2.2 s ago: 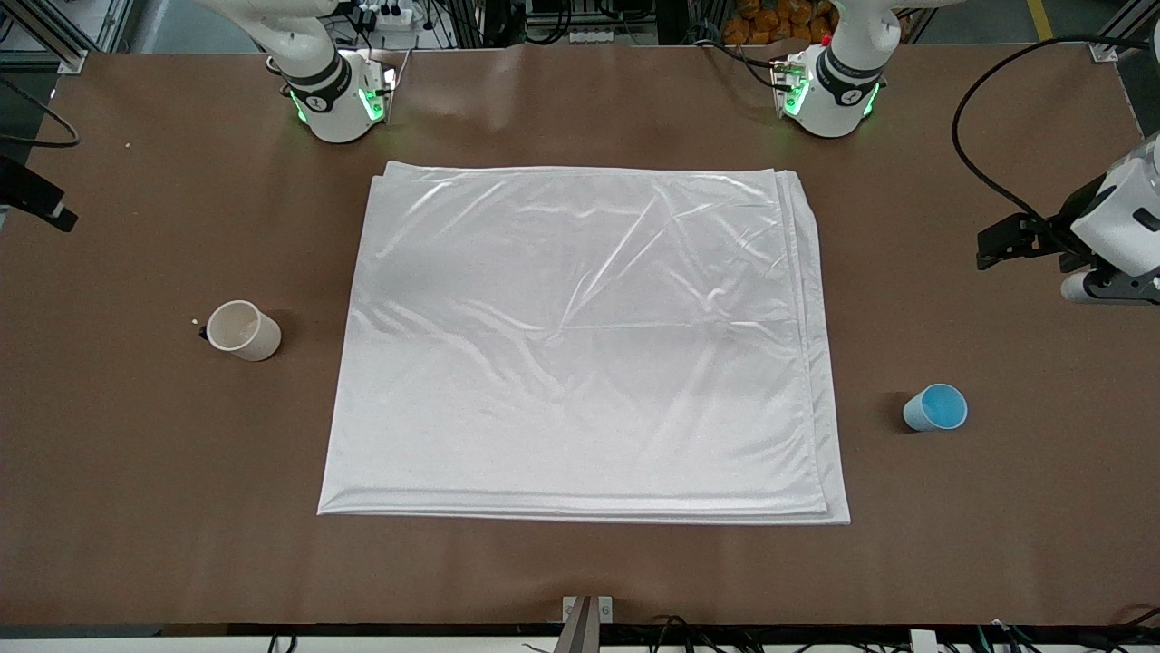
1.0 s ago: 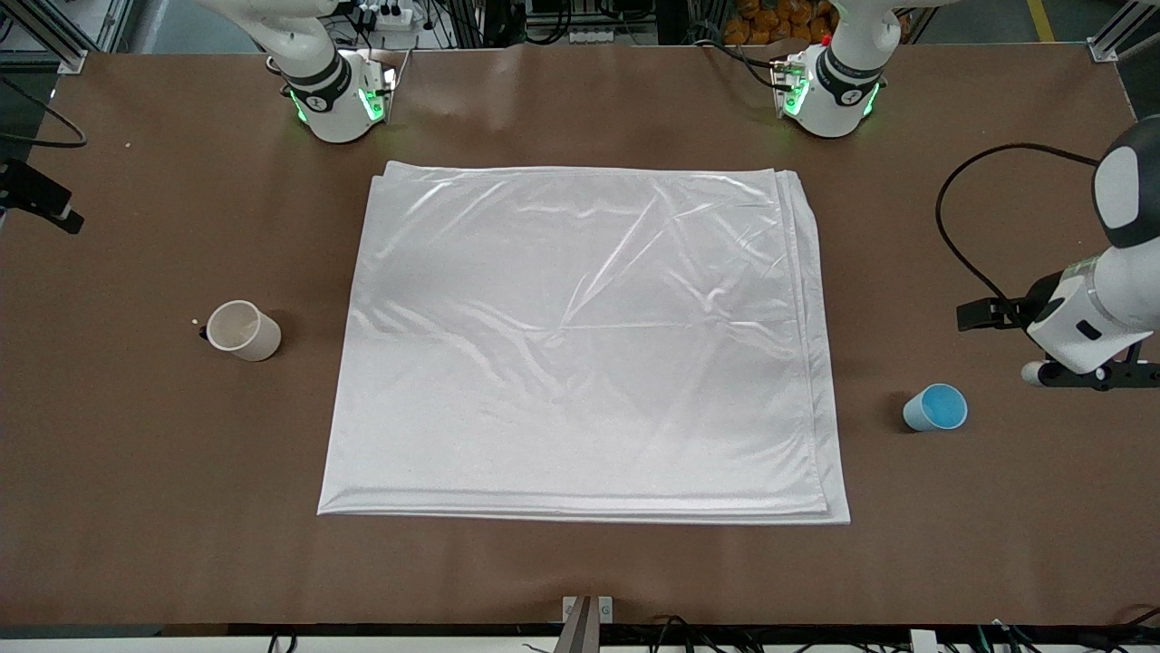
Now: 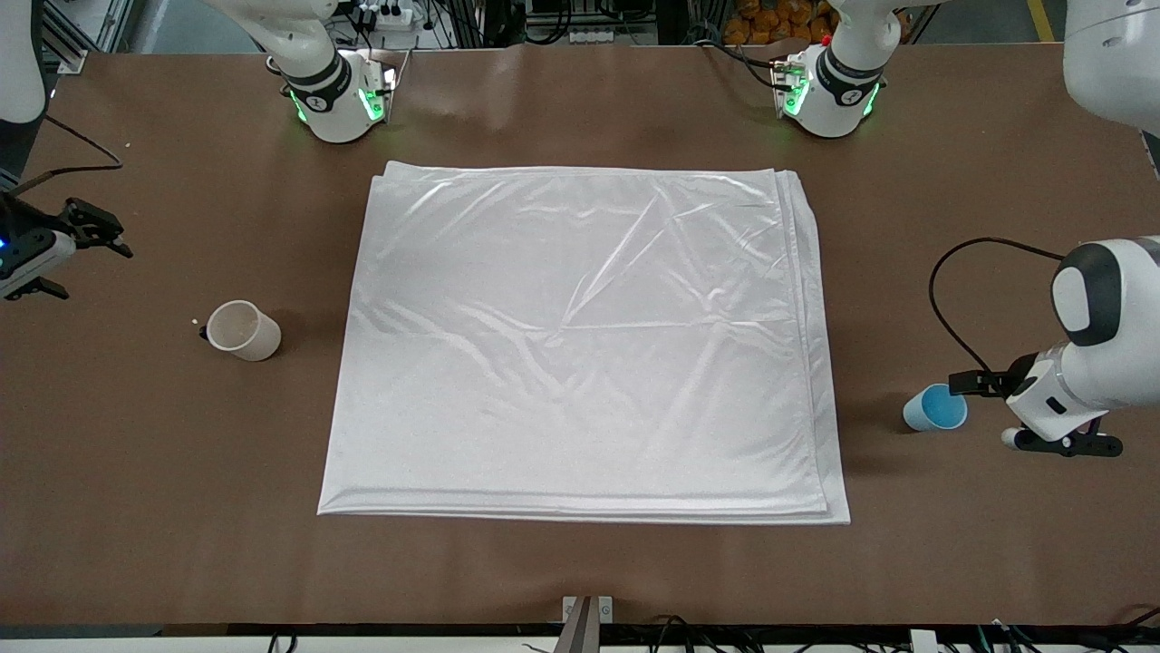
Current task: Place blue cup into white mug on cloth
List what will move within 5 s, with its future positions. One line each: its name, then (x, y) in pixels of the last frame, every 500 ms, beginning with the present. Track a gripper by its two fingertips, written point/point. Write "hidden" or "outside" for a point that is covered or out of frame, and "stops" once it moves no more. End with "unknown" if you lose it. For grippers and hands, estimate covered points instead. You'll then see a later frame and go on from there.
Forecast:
white mug: (243, 330) (243, 330) (243, 330) (243, 330) (243, 330) (243, 330) (243, 330) (243, 330) (248, 338) (272, 350) (341, 350)
blue cup: (935, 408) (935, 408) (935, 408) (939, 412) (947, 422) (955, 432) (958, 436) (955, 437) (943, 441) (921, 445) (873, 440)
robot's left gripper: (954, 390)/(1013, 394) (939, 410)/(994, 413) (933, 418)/(986, 422) (930, 420)/(963, 422) (947, 425)/(951, 426) (970, 434)/(973, 434) (975, 439)/(978, 439) (969, 440)/(973, 440) (958, 442)/(961, 442) (938, 446)/(941, 445) (887, 444)/(890, 444)
robot's right gripper: (67, 290)/(126, 253) (110, 325)/(144, 274) (144, 343)/(160, 291) (163, 343)/(173, 295) (182, 348)/(187, 303) (195, 353)/(200, 310) (205, 356)/(209, 315) (211, 346)/(213, 329) (212, 351)/(213, 343) (232, 371)/(233, 362) (294, 378)/(295, 368)

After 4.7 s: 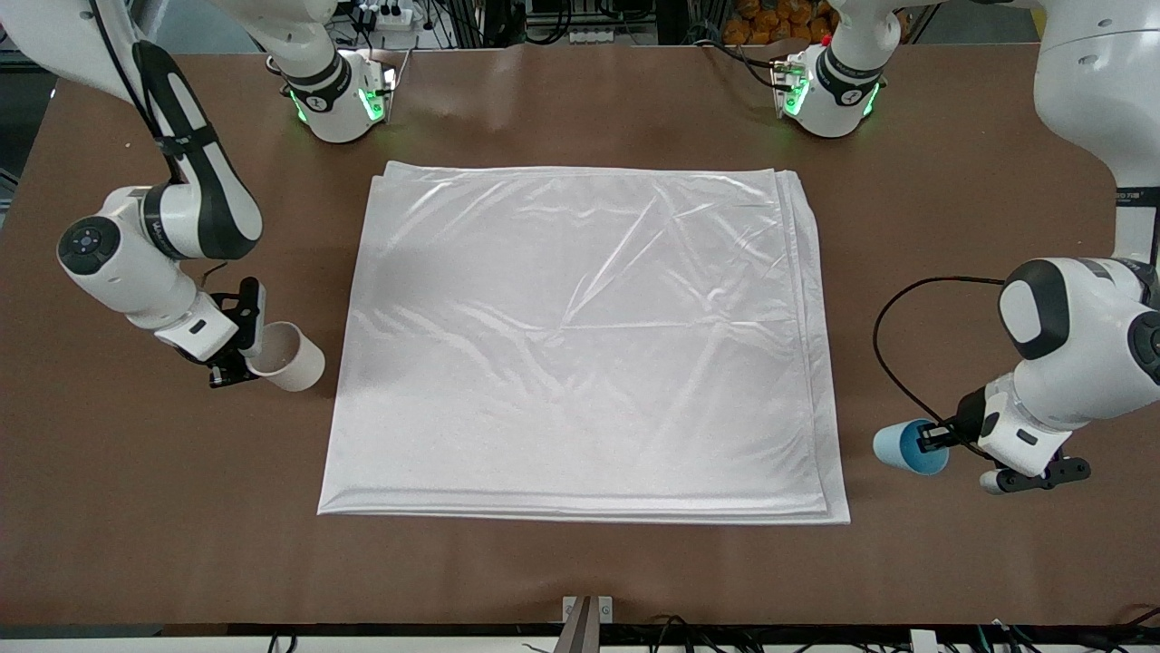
white mug: (286, 355) (377, 346) (468, 337) (530, 333) (549, 335) (563, 338) stops
blue cup: (910, 446) (849, 435) (787, 424) (736, 410) (700, 393) (666, 376) (642, 363) (603, 337) (576, 320) (569, 320) (564, 324)
robot's left gripper: (923, 447)/(926, 446) (854, 439)/(856, 438) (783, 422)/(786, 421) (736, 405)/(739, 404) (703, 387)/(706, 385) (681, 374)/(684, 373) (663, 364)/(666, 363) (614, 329)/(617, 328) (589, 306)/(592, 305) (597, 317)/(599, 316) (588, 319)/(591, 318)
robot's right gripper: (250, 376)/(250, 367) (338, 368)/(339, 358) (444, 338)/(445, 328) (494, 342)/(496, 332) (512, 342)/(514, 332) (524, 343)/(526, 332) (521, 359)/(527, 327) (486, 370)/(501, 322) (412, 349)/(441, 297) (275, 320)/(323, 270) (165, 306)/(230, 262)

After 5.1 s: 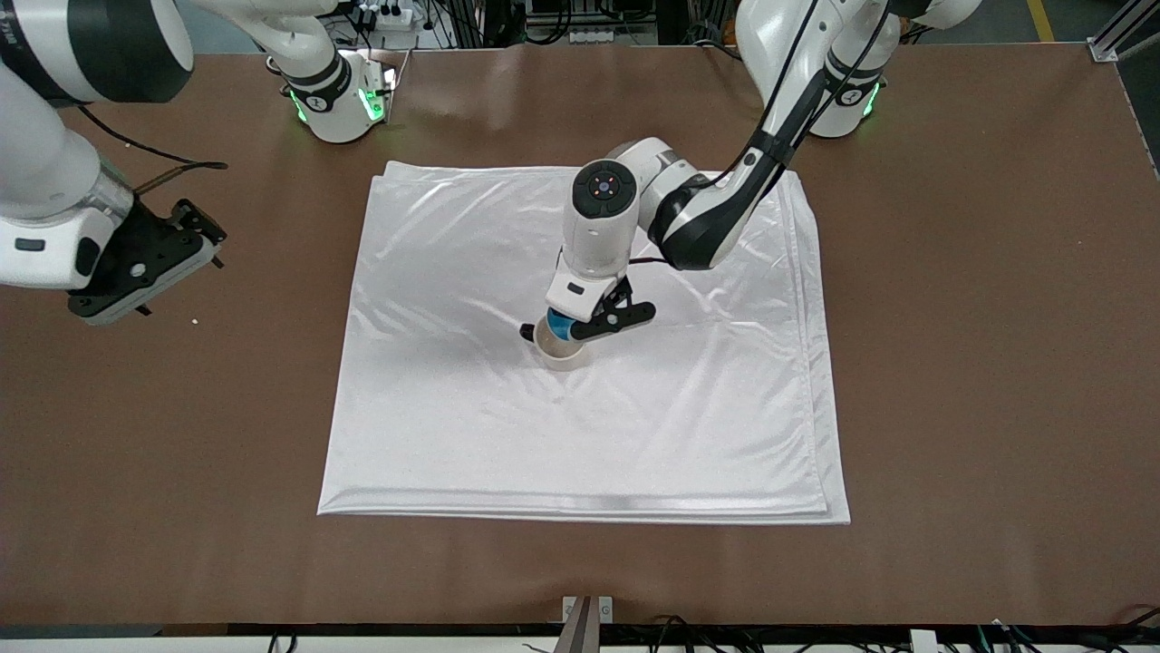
robot's left gripper: (585, 318)/(588, 317) (580, 325)/(583, 324) (569, 332)/(595, 325) (591, 366)/(640, 351) (726, 439)/(775, 420) (842, 447)/(895, 434) (899, 374)/(960, 366) (936, 281)/(1004, 276) (962, 242)/(1034, 236) (978, 206)/(1052, 203) (962, 207)/(1033, 203)
robot's right gripper: (147, 306)/(214, 264) (106, 285)/(185, 258) (90, 257)/(169, 245) (83, 234)/(161, 234) (85, 225)/(163, 227) (76, 221)/(156, 224) (54, 218)/(133, 224) (47, 219)/(125, 225) (32, 217)/(110, 224) (35, 218)/(112, 226) (18, 217)/(94, 228)

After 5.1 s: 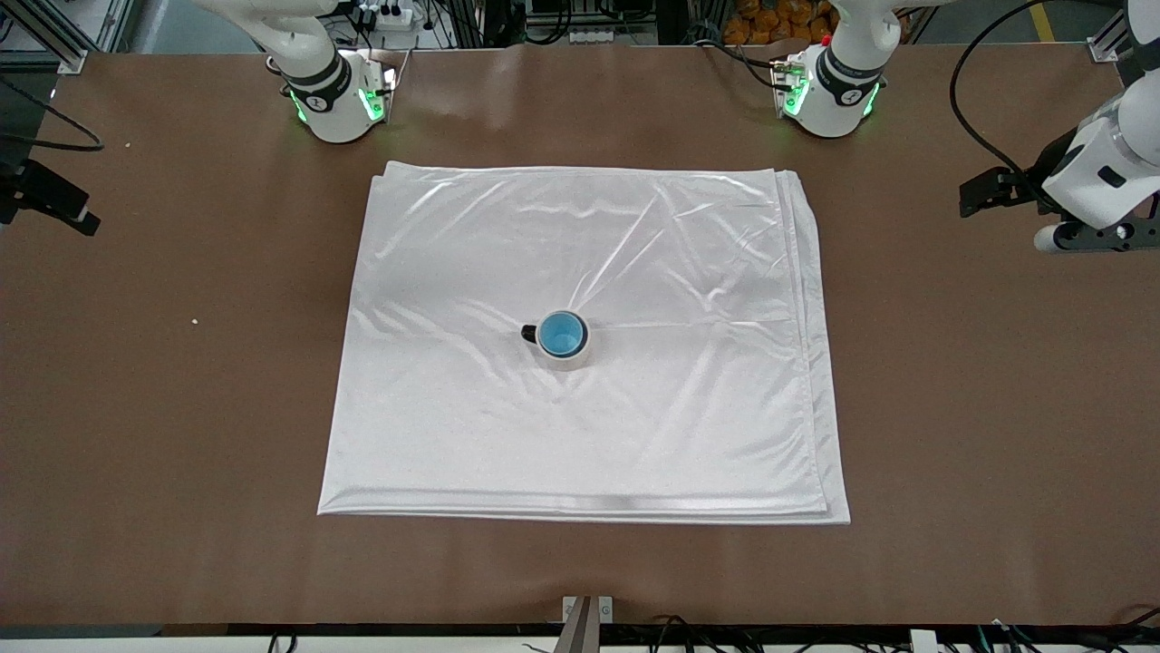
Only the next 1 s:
robot's left gripper: (964, 213)/(1035, 209) (972, 245)/(1046, 246) (969, 245)/(1043, 247)

